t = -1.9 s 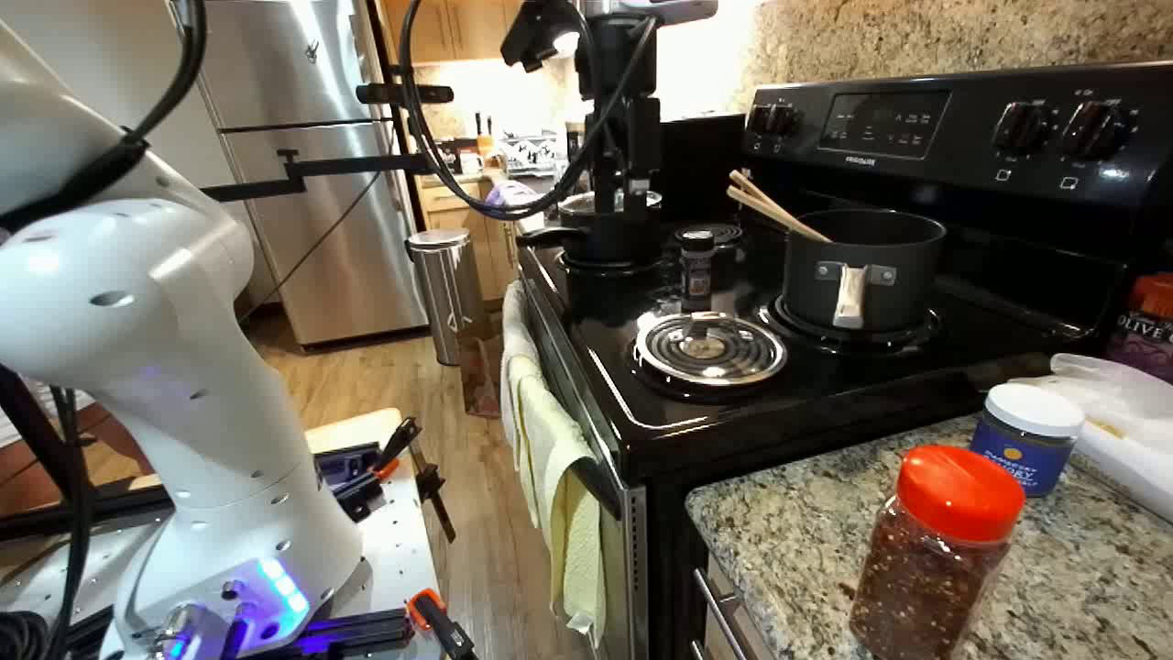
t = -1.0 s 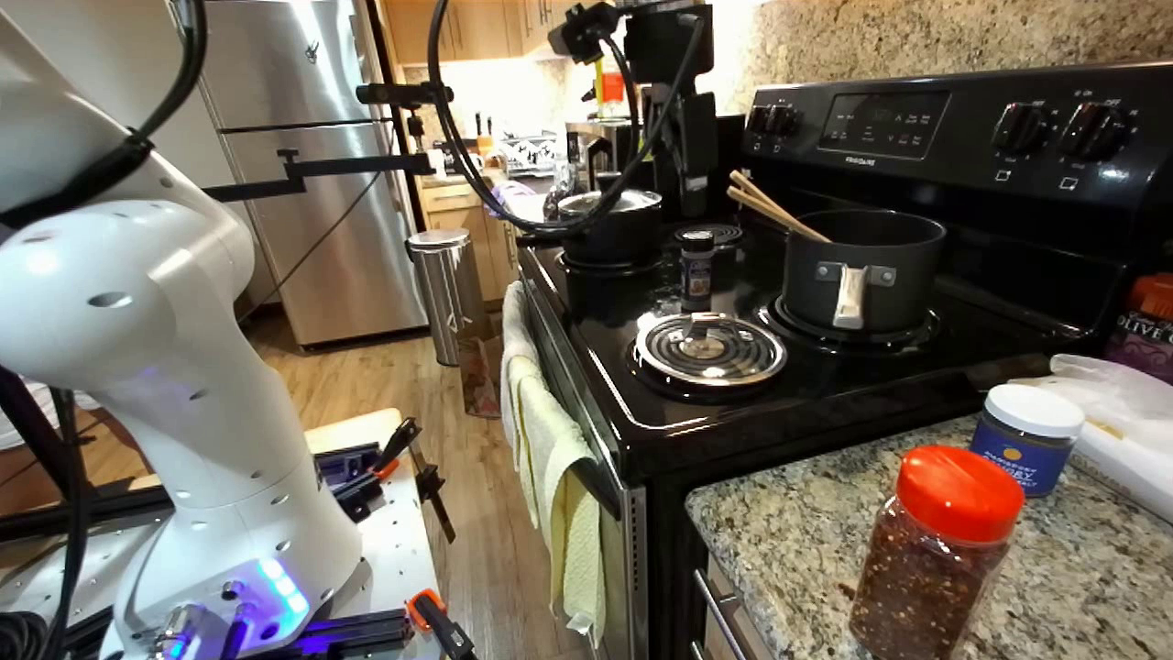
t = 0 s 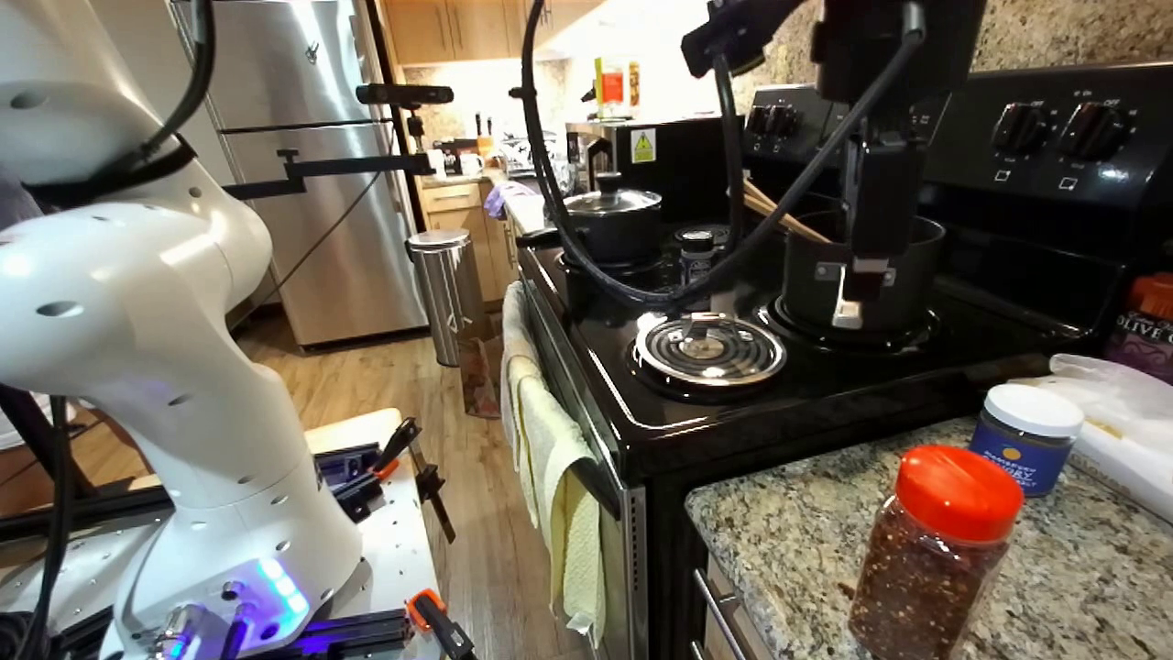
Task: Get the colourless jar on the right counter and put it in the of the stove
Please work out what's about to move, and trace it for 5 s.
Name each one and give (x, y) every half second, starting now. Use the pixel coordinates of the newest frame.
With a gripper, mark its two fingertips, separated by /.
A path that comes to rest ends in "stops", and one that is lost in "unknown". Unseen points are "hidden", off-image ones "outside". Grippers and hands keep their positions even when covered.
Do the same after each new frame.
clear spice jar with red lid: (931, 556) (931, 556) (931, 556) (931, 556) (931, 556) (931, 556) (936, 549) (970, 503) (1004, 456) (1014, 396) (975, 309)
gripper: (860, 298)/(854, 238) (866, 345)/(881, 275) (967, 328)/(981, 270) (983, 415)/(1032, 364) (886, 467)/(951, 422) (880, 486)/(959, 436) (892, 528)/(971, 470) (918, 554)/(962, 509) (936, 542)/(975, 494) (1000, 341)/(1019, 297) (952, 271)/(971, 234)

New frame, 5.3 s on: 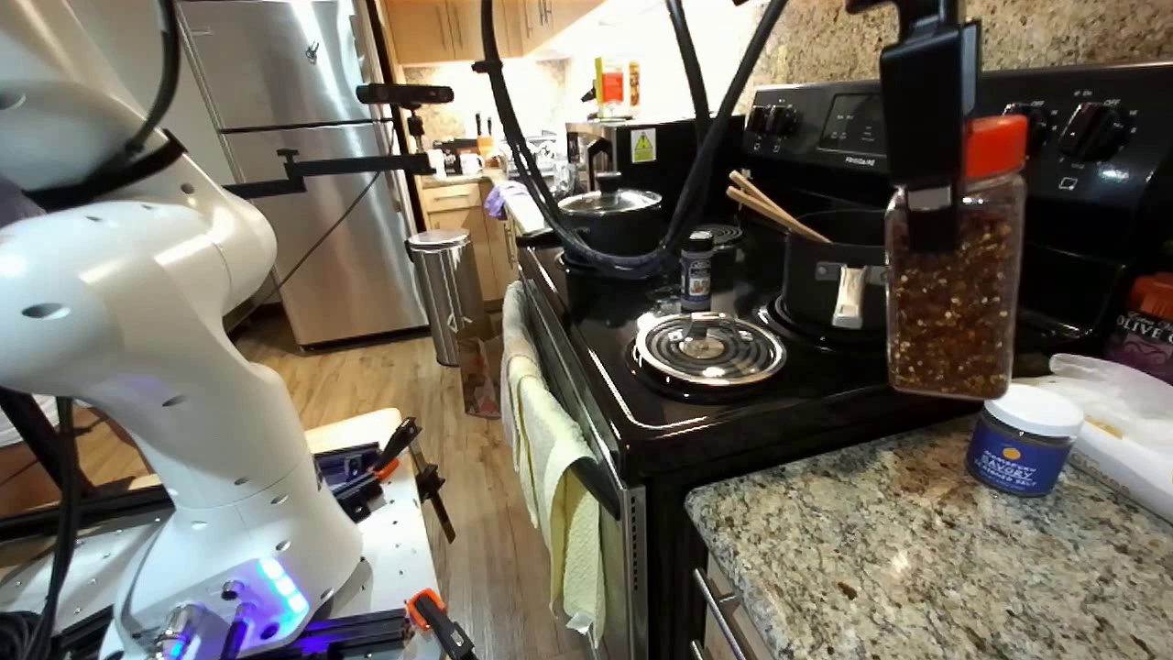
clear spice jar with red lid: (955, 262) (852, 130) (743, 84) (707, 90) (669, 123) (637, 166) (628, 189) (614, 219) (611, 239) (639, 235) (672, 236)
gripper: (936, 251)/(946, 219) (845, 105)/(830, 104) (732, 49)/(710, 63) (724, 54)/(701, 66) (665, 102)/(643, 103) (639, 165)/(619, 160) (636, 170)/(618, 165) (605, 214)/(589, 205) (612, 238)/(596, 228) (647, 224)/(631, 218) (678, 228)/(662, 223)

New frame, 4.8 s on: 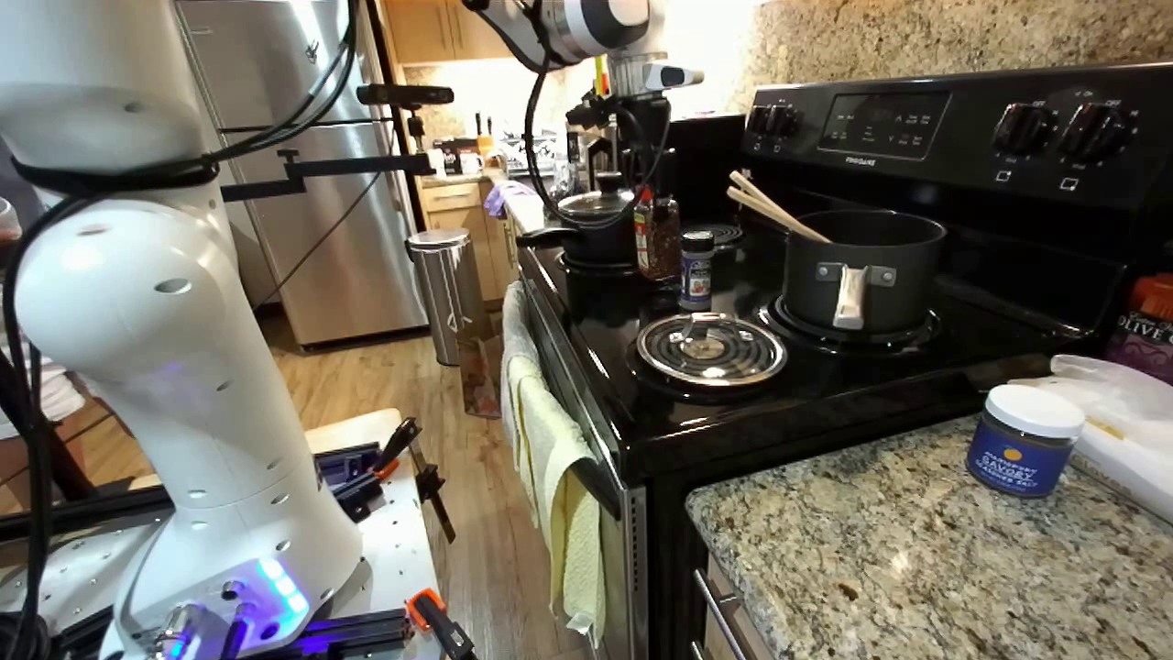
clear spice jar with red lid: (656, 233) (696, 241) (700, 241) (694, 242) (675, 240) (660, 237) stops
gripper: (661, 222)/(646, 217) (704, 234)/(689, 228) (707, 236)/(692, 230) (702, 235)/(686, 227) (676, 231)/(662, 224) (663, 230)/(651, 223) (664, 230)/(652, 224) (661, 231)/(649, 225) (655, 234)/(644, 231) (658, 235)/(645, 230) (662, 241)/(645, 234)

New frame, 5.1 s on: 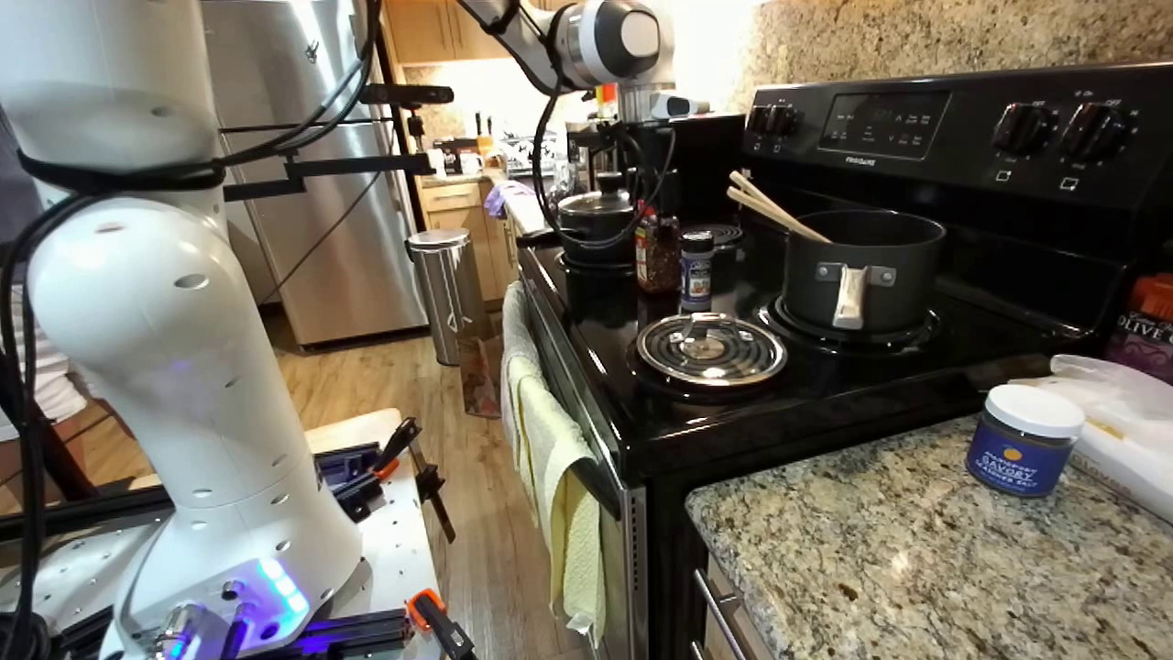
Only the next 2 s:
gripper: (663, 241)/(645, 234) (665, 239)/(645, 230) (665, 222)/(645, 215) (649, 173)/(631, 173) (619, 105)/(602, 112)

